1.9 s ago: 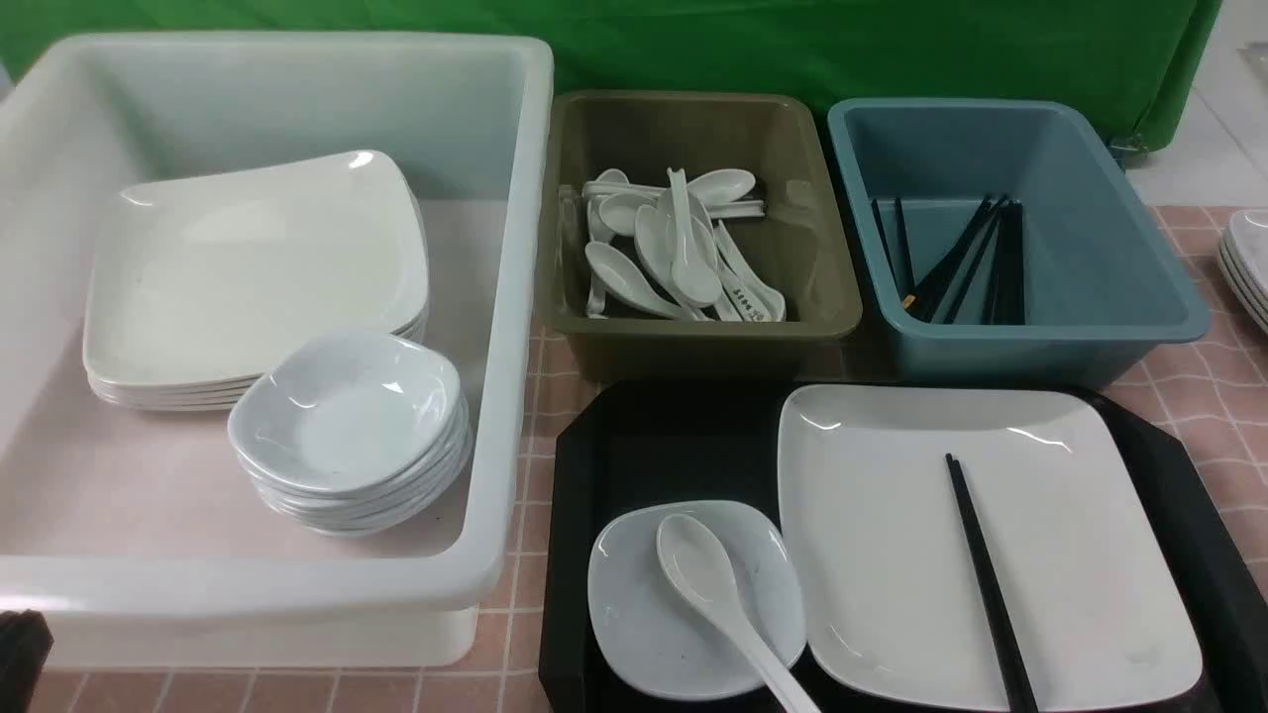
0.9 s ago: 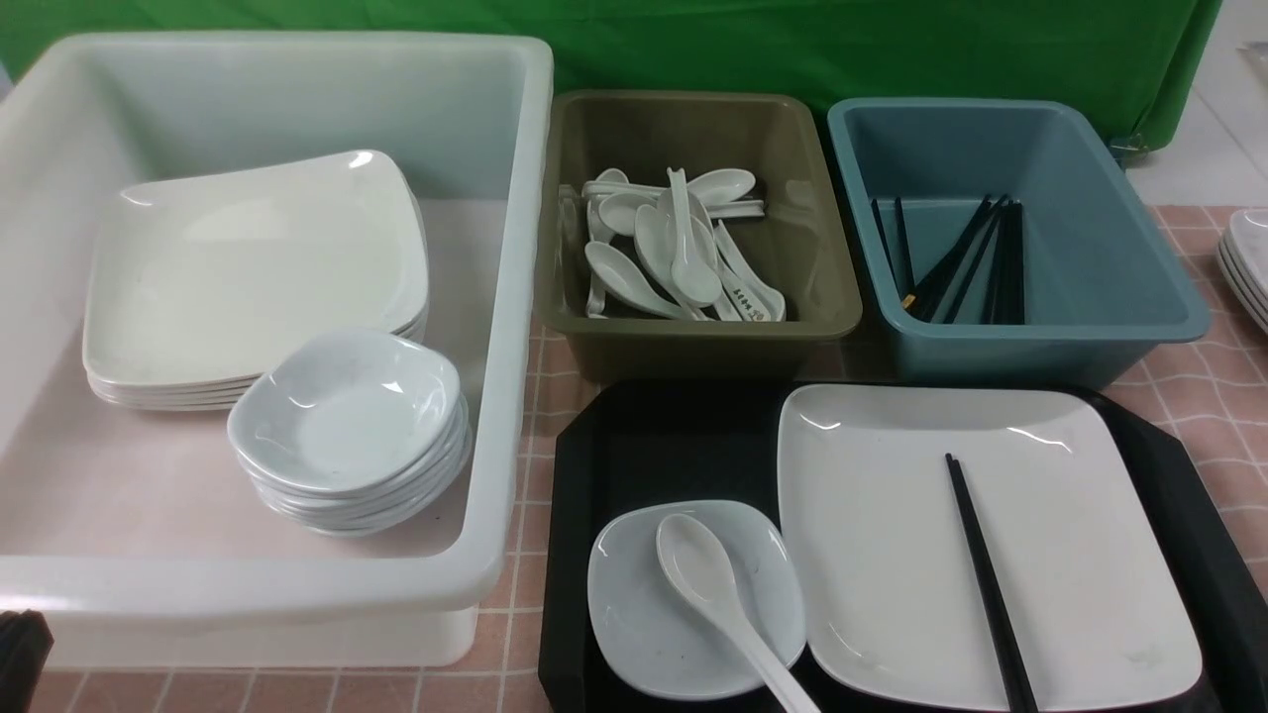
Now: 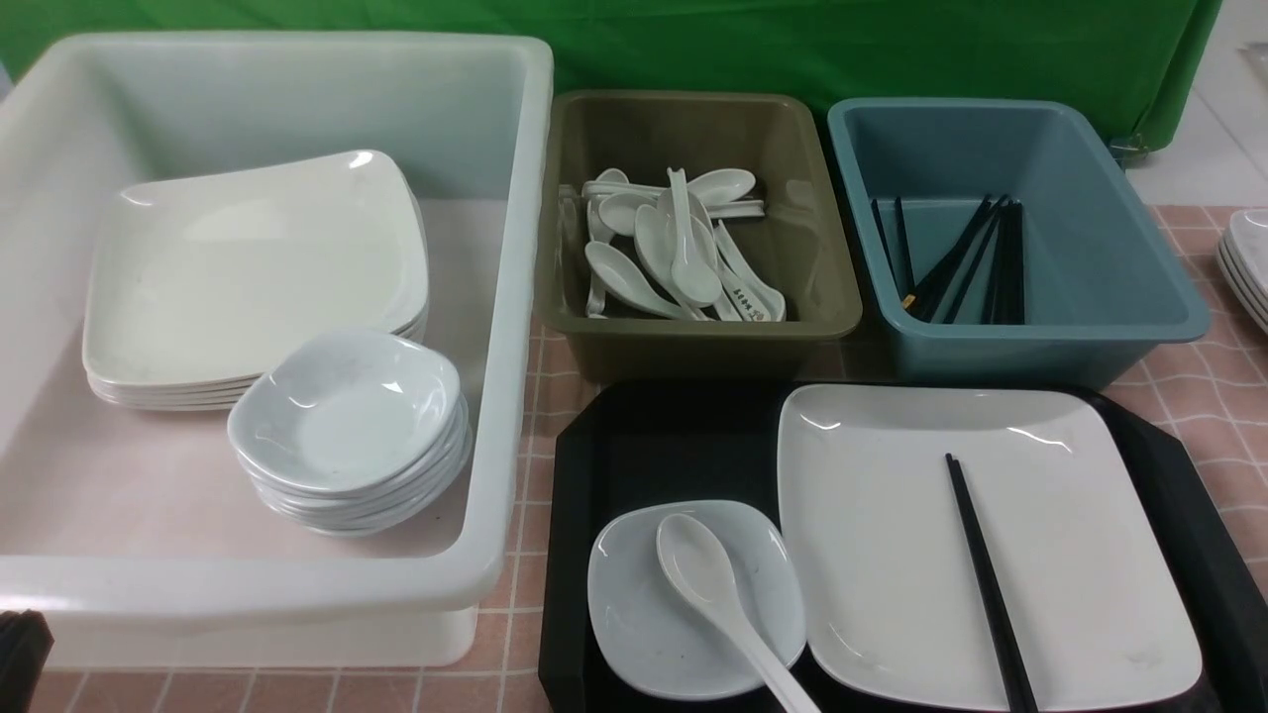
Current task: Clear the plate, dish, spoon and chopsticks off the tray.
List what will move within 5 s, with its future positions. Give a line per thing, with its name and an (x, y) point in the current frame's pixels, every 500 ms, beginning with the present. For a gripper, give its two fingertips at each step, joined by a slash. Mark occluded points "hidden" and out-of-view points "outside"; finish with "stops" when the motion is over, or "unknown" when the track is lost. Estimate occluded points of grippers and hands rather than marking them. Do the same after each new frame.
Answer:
pair of black chopsticks: (993, 592) (993, 592) (993, 592) (993, 592) (983, 592) (974, 592) (985, 437) (1006, 208) (1001, 162) (995, 261) (1018, 267)
robot's right gripper: outside outside outside outside (998, 674)/(1066, 658) (972, 680)/(1023, 669) (1012, 614)/(1040, 608) (983, 145)/(1009, 145) (957, 191)/(988, 194) (1033, 163)/(1051, 165) (1066, 464)/(1071, 463)

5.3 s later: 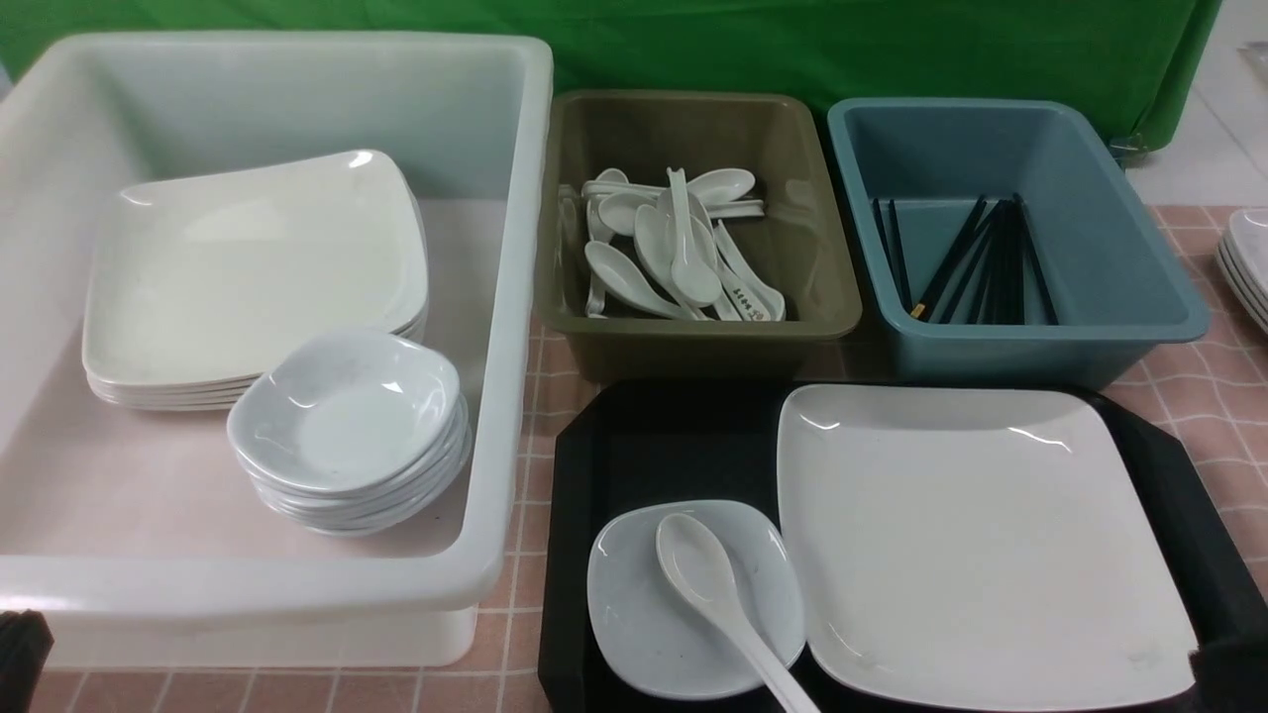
robot's left gripper: (22, 628)/(24, 628) (50, 597)/(50, 596) outside (293, 435)/(294, 434) (730, 655)/(740, 654) (718, 666)/(792, 669) (704, 610)/(774, 609) (689, 633)/(753, 626) (697, 659)/(759, 637) (690, 637)/(752, 616) (688, 616)/(748, 593)
robot's right gripper: (1198, 649)/(1203, 647) outside outside outside outside outside outside outside outside outside outside

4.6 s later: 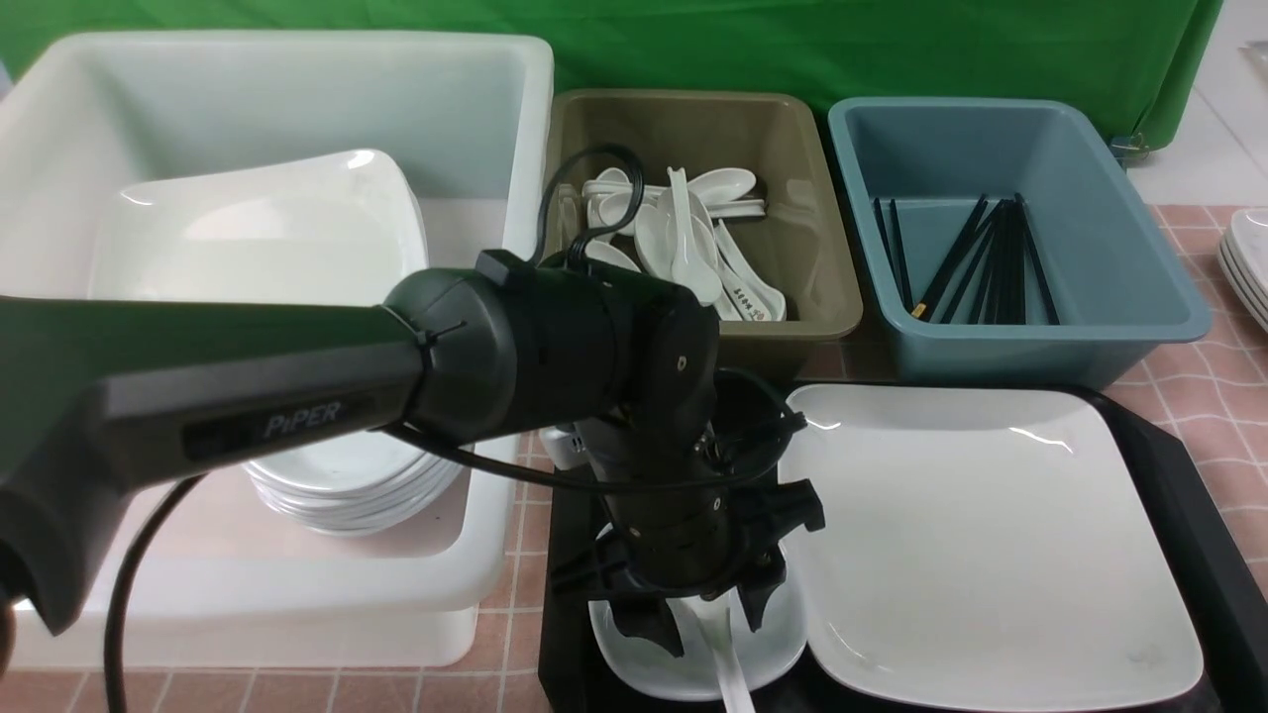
white soup spoon: (713, 620) (713, 620) (715, 622) (739, 387) (697, 191) (655, 199) (650, 253) (650, 255) hidden hidden hidden
robot's left gripper: (686, 636)/(747, 614) (691, 620)/(750, 597) (706, 646)/(738, 636) (755, 441)/(788, 440) (671, 128)/(697, 119) (655, 155)/(687, 146) (616, 130)/(633, 127) (654, 392)/(655, 392) (657, 490)/(672, 504) (666, 451)/(693, 497) (673, 506)/(695, 553)

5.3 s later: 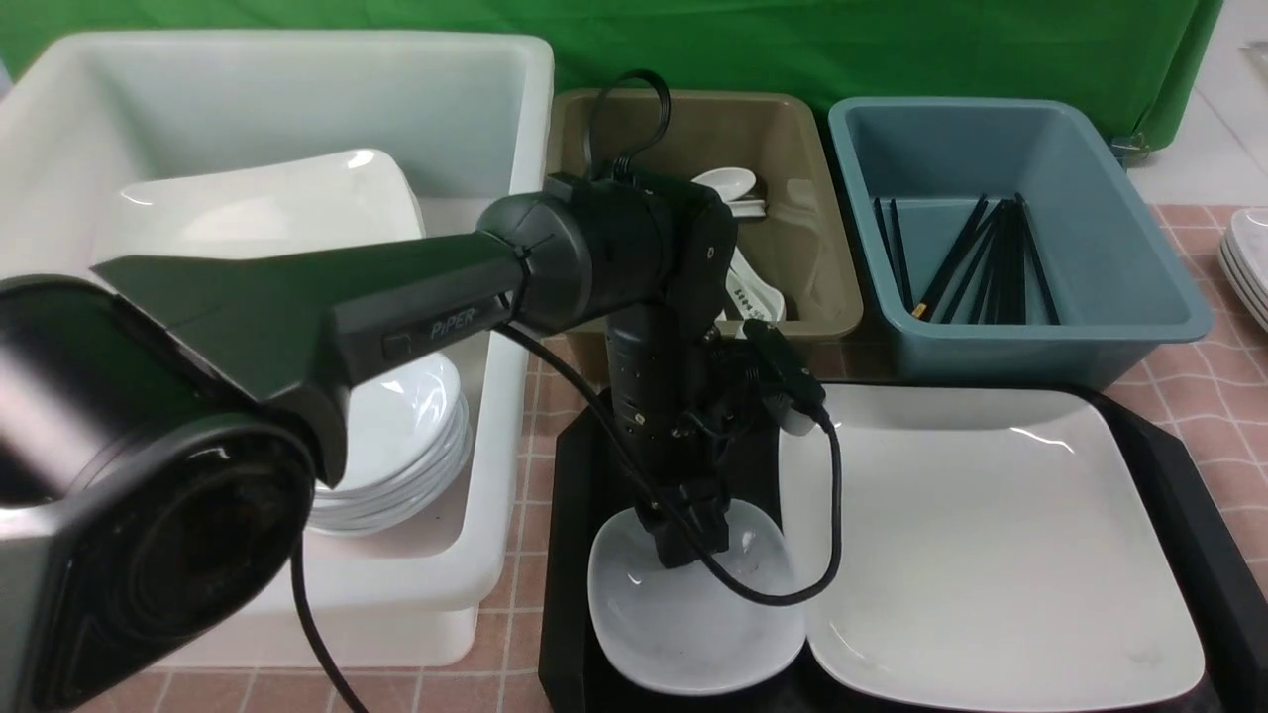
small white dish: (697, 598) (710, 536) (728, 336) (500, 242) (303, 269) (322, 324) (340, 379) (349, 404) stops
robot's left gripper: (671, 524)/(686, 555) (667, 504)/(672, 514) (736, 338)/(737, 340) (328, 104)/(331, 105) (202, 288)/(204, 288) (242, 346)/(249, 346) (171, 334)/(234, 333) (213, 220)/(215, 220) (308, 350)/(308, 350) (399, 400)/(399, 400) (395, 393)/(398, 393)
robot's right gripper: outside outside outside outside outside outside outside outside outside (1249, 695)/(1259, 697) (1180, 647)/(1251, 671)

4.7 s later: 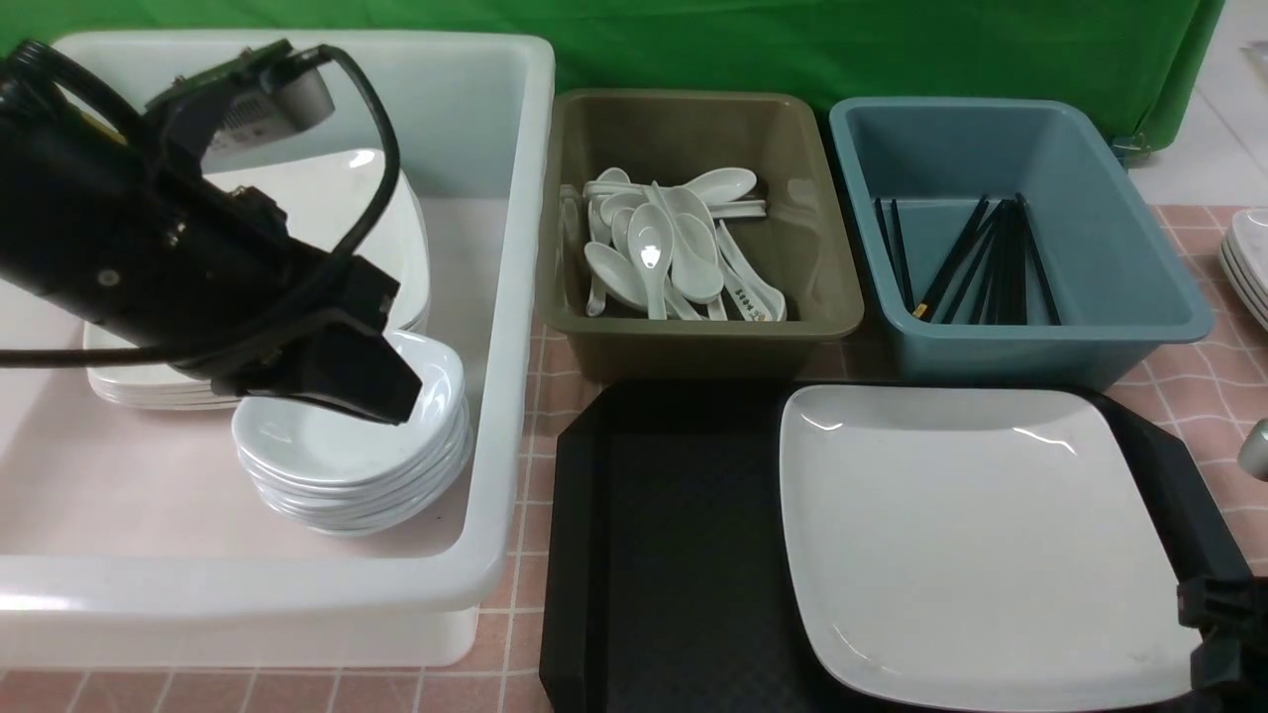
large white square plate: (979, 547) (979, 547) (943, 537) (938, 535) (936, 535) (950, 547) (965, 558) (1050, 452) (971, 168) (583, 86) (272, 85)
robot's left gripper: (396, 397)/(397, 397) (388, 394)/(392, 394) (380, 392)/(386, 393) (379, 393)/(386, 393) (378, 393)/(387, 393) (376, 393)/(388, 393) (347, 399)/(361, 400) (261, 395)/(276, 399) (173, 309)/(187, 313) outside outside
robot's right gripper: (1204, 669)/(1266, 686) (1162, 650)/(1232, 677) (1097, 641)/(1161, 665) (1085, 604)/(1148, 622) (1082, 600)/(1112, 607) (1120, 592)/(1137, 595) (1175, 568)/(1187, 570) outside outside outside (458, 38)/(467, 45)

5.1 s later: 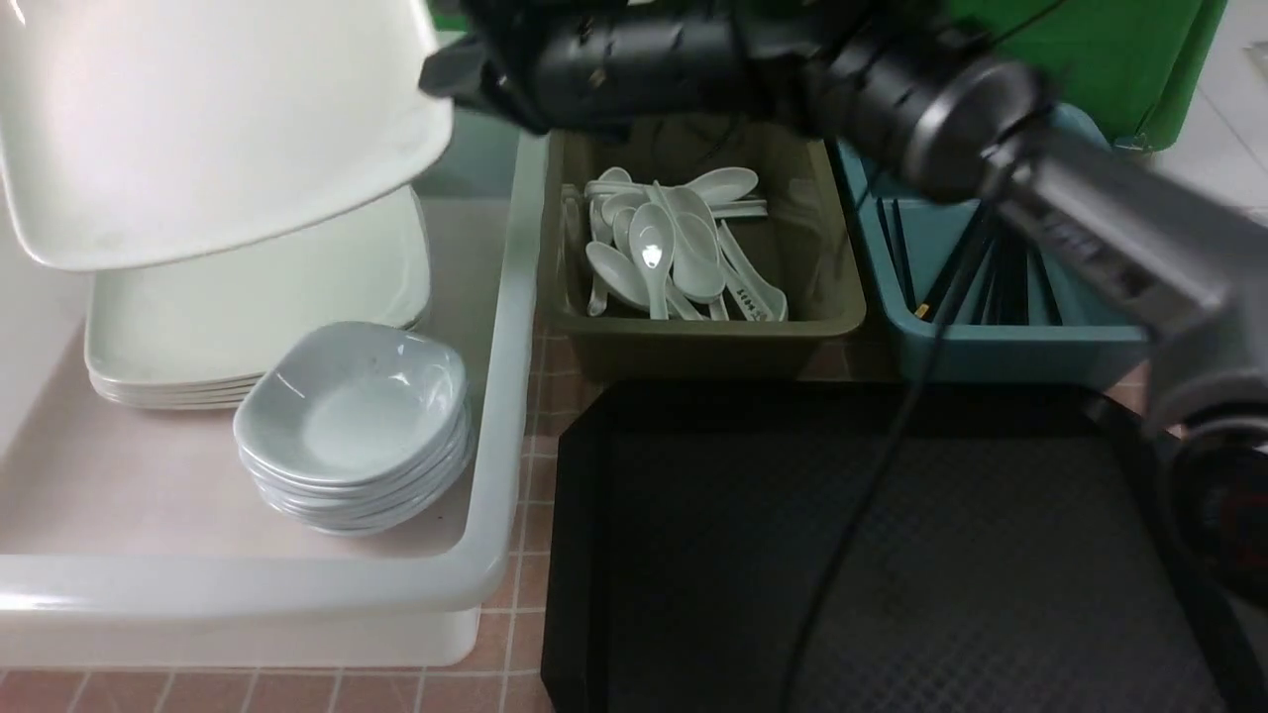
large white square plate: (214, 89) (222, 162) (240, 224) (251, 261) stops
robot's left gripper: outside outside outside outside outside (71, 45)/(76, 44) (72, 57)/(77, 56) (72, 67)/(77, 66) (87, 89)/(92, 88) (294, 263)/(298, 264) (201, 299)/(205, 300)
robot's right gripper: (436, 72)/(445, 78) (393, 143)/(408, 151) (380, 156)/(415, 168) (541, 24)/(546, 25) outside outside outside outside outside outside outside

